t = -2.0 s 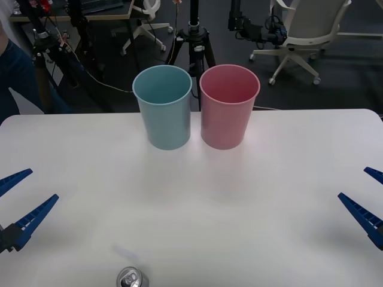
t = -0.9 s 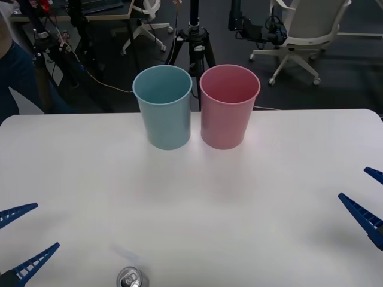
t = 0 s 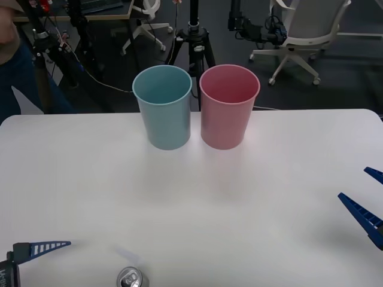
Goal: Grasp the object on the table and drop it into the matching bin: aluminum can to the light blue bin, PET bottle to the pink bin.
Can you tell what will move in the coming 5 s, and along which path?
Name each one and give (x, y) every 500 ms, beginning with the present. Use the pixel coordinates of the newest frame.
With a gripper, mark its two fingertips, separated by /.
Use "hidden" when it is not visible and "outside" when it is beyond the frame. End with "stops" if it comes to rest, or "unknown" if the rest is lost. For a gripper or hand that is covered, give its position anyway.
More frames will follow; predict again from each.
silver aluminum can: (133, 280) (133, 280) (133, 280) (133, 280) (133, 281) (130, 279) (118, 262) (89, 227) (76, 202) (67, 163) (65, 121)
left gripper: (71, 243)/(78, 286) (94, 252)/(98, 286) (116, 258)/(118, 286) (132, 257)/(134, 286) (139, 262)/(142, 286) (137, 266)/(140, 286) (125, 253)/(132, 270) (94, 221)/(105, 232) (81, 197)/(92, 205) (73, 158)/(84, 165) (70, 116)/(83, 124)

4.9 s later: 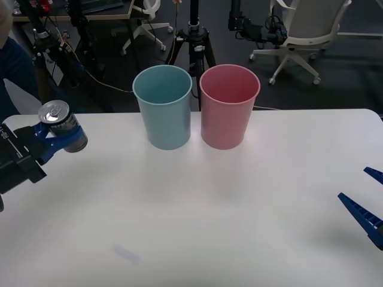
silver aluminum can: (63, 126) (77, 85) (109, 57) (142, 44) (155, 49) (160, 55) hidden hidden hidden hidden hidden
left gripper: (68, 122)/(81, 130) (83, 81)/(96, 88) (114, 53)/(126, 59) (144, 41)/(156, 47) (158, 47)/(169, 52) (156, 48)/(174, 57) (154, 42)/(181, 58) (153, 37)/(184, 55) (133, 37)/(165, 55) (112, 52)/(140, 75) (99, 87)/(123, 115)

